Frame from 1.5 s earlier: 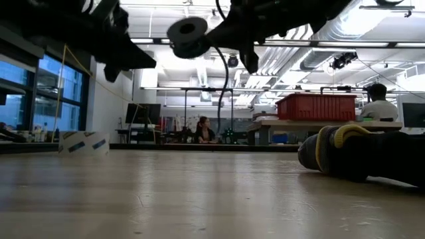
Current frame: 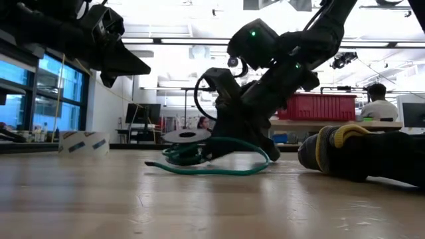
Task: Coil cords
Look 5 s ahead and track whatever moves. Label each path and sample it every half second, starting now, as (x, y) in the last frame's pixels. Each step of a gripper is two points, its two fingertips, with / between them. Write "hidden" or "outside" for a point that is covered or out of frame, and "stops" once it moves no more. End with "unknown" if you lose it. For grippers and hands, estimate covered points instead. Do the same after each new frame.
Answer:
left gripper: (150, 69)/(149, 72) (149, 69)/(148, 73) (137, 70)/(136, 74) (116, 81)/(115, 85) (110, 95)/(109, 99) (112, 97)/(110, 101) (111, 98)/(110, 102) (109, 86)/(107, 90) (107, 69)/(106, 73) (106, 61)/(105, 64) (106, 61)/(105, 64)
right gripper: (195, 154)/(203, 160) (213, 144)/(227, 152) (238, 117)/(247, 125) (277, 93)/(282, 98) (308, 93)/(310, 97) (322, 113)/(324, 117) (328, 111)/(329, 115) (325, 65)/(326, 69) (327, 54)/(328, 58) (327, 59)/(327, 62) (327, 59)/(327, 62)

